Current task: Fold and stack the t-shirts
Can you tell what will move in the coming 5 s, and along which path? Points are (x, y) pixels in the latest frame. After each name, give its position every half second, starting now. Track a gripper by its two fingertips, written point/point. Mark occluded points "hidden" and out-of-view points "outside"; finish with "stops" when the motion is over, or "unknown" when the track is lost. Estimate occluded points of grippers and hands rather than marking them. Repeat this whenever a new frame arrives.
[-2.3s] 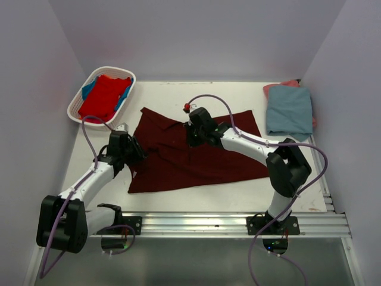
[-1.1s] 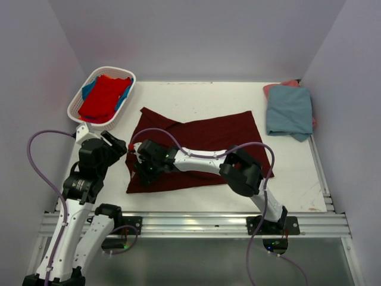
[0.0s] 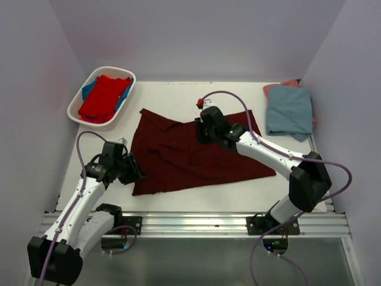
robot's left gripper: (139, 178)/(145, 176) (132, 185)/(139, 182) (138, 185)/(142, 184) (141, 182)/(141, 182) (136, 189)/(136, 189) (132, 181)/(145, 177) (153, 150)/(154, 149) (134, 116)/(145, 109) (135, 115)/(140, 112) (137, 118)/(141, 116) (135, 116)/(138, 114)
robot's right gripper: (197, 137)/(201, 136) (201, 139)/(205, 138) (201, 138)/(205, 137) (202, 138)/(206, 137) (202, 138)/(206, 137) (204, 138)/(208, 137) (214, 137)/(214, 137) stops

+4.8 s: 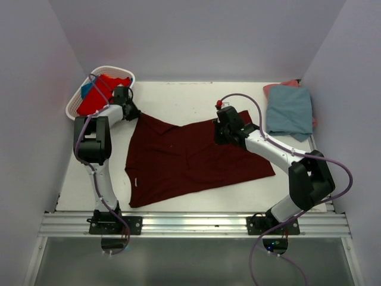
robot's left gripper: (136, 116)/(139, 115) (136, 114)/(138, 112) (137, 113)/(137, 113) (137, 106)/(137, 106) (138, 106)/(138, 106) (138, 109)/(138, 109) (140, 111)/(140, 111) (139, 110)/(139, 110) (139, 108)/(139, 108) (138, 119)/(138, 119) (135, 137)/(135, 137)
robot's right gripper: (215, 139)/(215, 139) (216, 139)/(216, 139) (218, 138)/(218, 138) (230, 130)/(230, 130) (241, 117)/(241, 118) (243, 113)/(248, 115) (243, 109)/(248, 111) (246, 111)/(246, 111) (249, 111)/(249, 111) (253, 116)/(253, 116) (259, 122)/(259, 122)

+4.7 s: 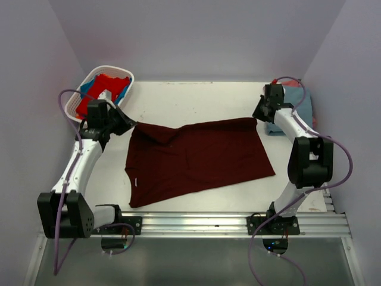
dark maroon t-shirt: (193, 159) (195, 166) (195, 167) (195, 167) (195, 167) (195, 167) (196, 162) (196, 152) (192, 144) (186, 144) (180, 151)
robot's left gripper: (135, 123)/(135, 123) (135, 148)/(135, 148) (137, 162)/(137, 162) (135, 170)/(135, 170) (128, 167)/(138, 159) (146, 163)/(146, 163) (150, 163)/(150, 163) (155, 138)/(155, 138) (163, 115)/(163, 115) (170, 106)/(170, 106) (177, 104)/(177, 104)
robot's right gripper: (256, 116)/(256, 116) (260, 126)/(260, 126) (262, 131)/(262, 131) (263, 135)/(263, 135) (256, 136)/(265, 139) (250, 134)/(250, 134) (246, 139)/(246, 139) (246, 139)/(246, 139) (232, 152)/(232, 152) (217, 169)/(217, 169) (199, 190)/(199, 190)

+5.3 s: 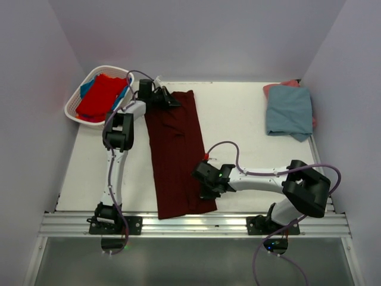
dark maroon t-shirt: (179, 155) (183, 164) stops
robot's left gripper: (180, 104)/(180, 104) (180, 96)/(183, 95) (151, 114)/(160, 111) (143, 131)/(152, 128) (144, 136)/(153, 133) (144, 139)/(153, 136) (152, 153)/(159, 150) (160, 143)/(166, 141) (173, 138)/(175, 135) (174, 137)/(176, 133) (175, 128)/(176, 125)
robot's right gripper: (203, 199)/(203, 199) (200, 195)/(204, 194) (186, 131)/(194, 129) (165, 123)/(172, 120) (171, 135)/(176, 131) (174, 134)/(175, 133) (178, 132)/(179, 132) (180, 130)/(180, 130) stops

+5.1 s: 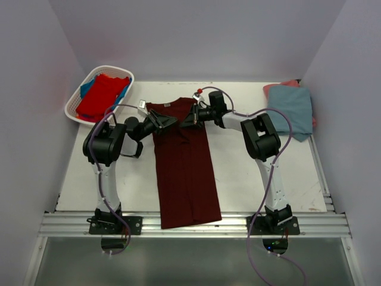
robot's left gripper: (176, 121)/(177, 119) (174, 118)/(176, 117) (173, 115)/(174, 114) (173, 119)/(175, 118) (174, 121)/(176, 120) (175, 122)/(178, 121) (177, 121)/(178, 120) (177, 121)/(178, 120) (178, 122)/(178, 122) (174, 120)/(174, 120) (172, 130)/(172, 130)
robot's right gripper: (179, 127)/(179, 127) (179, 127)/(179, 127) (179, 127)/(180, 127) (179, 127)/(180, 127) (179, 127)/(180, 127) (179, 127)/(180, 128) (180, 128)/(180, 128) (180, 128)/(180, 128) (179, 128)/(180, 129) (179, 126)/(184, 129) (187, 114)/(194, 116)

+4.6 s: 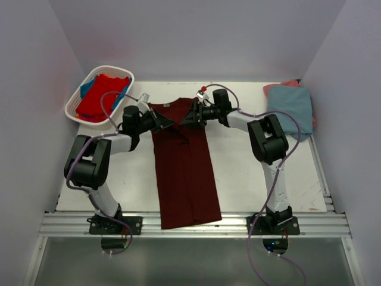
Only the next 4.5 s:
dark maroon t-shirt: (184, 163) (184, 163) (184, 163) (184, 163) (183, 163) (183, 155) stops
robot's left gripper: (173, 122)/(173, 122) (172, 133)/(172, 133) (163, 111)/(170, 108) (163, 119)/(164, 118) (163, 117)/(164, 117) (170, 108)/(172, 108) (158, 127)/(169, 126) (158, 192)/(168, 190) (156, 207)/(165, 206) (151, 203)/(161, 203)
robot's right gripper: (180, 124)/(186, 127) (188, 115)/(196, 116) (192, 118)/(201, 119) (196, 127)/(205, 127) (196, 127)/(205, 127) (203, 131)/(213, 132) (203, 165)/(214, 163) (208, 199)/(220, 197) (200, 206)/(211, 206) (196, 208)/(206, 208)

